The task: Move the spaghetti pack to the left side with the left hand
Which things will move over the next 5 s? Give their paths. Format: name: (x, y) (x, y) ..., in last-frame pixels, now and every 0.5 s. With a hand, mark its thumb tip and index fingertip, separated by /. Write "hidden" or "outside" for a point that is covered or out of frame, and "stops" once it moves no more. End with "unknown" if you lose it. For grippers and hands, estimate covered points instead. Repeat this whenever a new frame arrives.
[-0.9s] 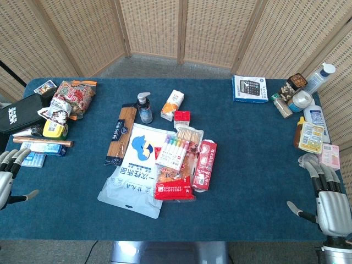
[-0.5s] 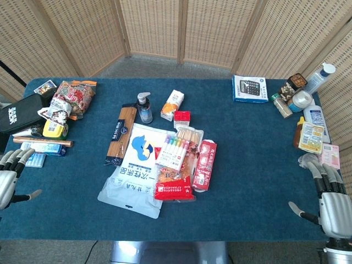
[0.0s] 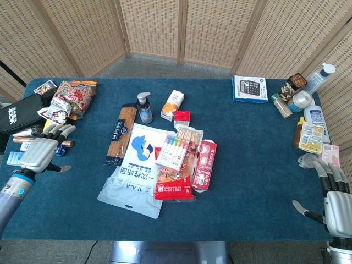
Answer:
spaghetti pack: (122, 135) (122, 135) (122, 135) (122, 135) (122, 135) (122, 135) (122, 135) (120, 136) (101, 149) (98, 153) (98, 153)
left hand: (70, 167)/(75, 127) (94, 152)/(104, 116) (113, 144)/(126, 113) (114, 151)/(129, 122) (98, 165)/(114, 134) (103, 152)/(120, 120) (119, 151)/(136, 122) (114, 157)/(128, 129) (91, 170)/(106, 144) (90, 166)/(109, 135) (87, 156)/(101, 142)
right hand: (293, 201)/(313, 161) (298, 199)/(320, 160) (303, 197)/(327, 159) (306, 197)/(332, 159) (307, 196)/(334, 158) (306, 196)/(333, 158) (308, 196)/(335, 158) (308, 196)/(335, 158) (308, 196)/(337, 158) (309, 197)/(338, 159) (303, 197)/(329, 159)

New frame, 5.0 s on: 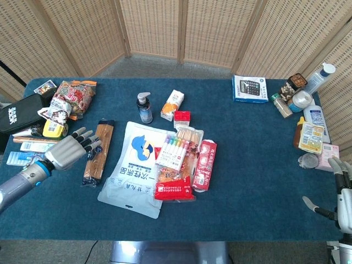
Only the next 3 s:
spaghetti pack: (98, 153) (98, 153) (98, 153) (98, 153) (98, 152) (96, 149) (91, 145)
left hand: (87, 156)/(101, 142) (79, 158)/(93, 151) (91, 162)/(111, 153) (95, 164)/(116, 156) (92, 163)/(109, 161) (90, 162)/(107, 156) (87, 158)/(102, 146)

